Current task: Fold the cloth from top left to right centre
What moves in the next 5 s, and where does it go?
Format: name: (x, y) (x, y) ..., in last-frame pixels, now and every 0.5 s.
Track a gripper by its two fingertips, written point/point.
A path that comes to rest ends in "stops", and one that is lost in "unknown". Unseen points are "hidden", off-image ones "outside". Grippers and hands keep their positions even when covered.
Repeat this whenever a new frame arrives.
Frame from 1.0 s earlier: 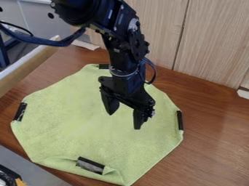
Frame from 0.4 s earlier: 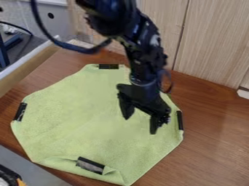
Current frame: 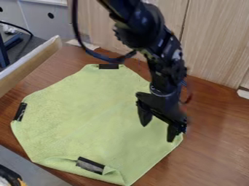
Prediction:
green cloth: (97, 122) (97, 122) (96, 122) (96, 122) (94, 122) (89, 122) (82, 123) (81, 123) (79, 123) stops
black robot gripper: (144, 126)/(170, 141) (157, 128)/(179, 142) (166, 130)/(178, 139) (170, 134)/(175, 138) (164, 130)/(169, 133) (145, 118)/(150, 121) (116, 115)/(121, 117) (102, 123)/(108, 126) (88, 131)/(95, 134) (82, 134)/(97, 140) (83, 128)/(106, 139)

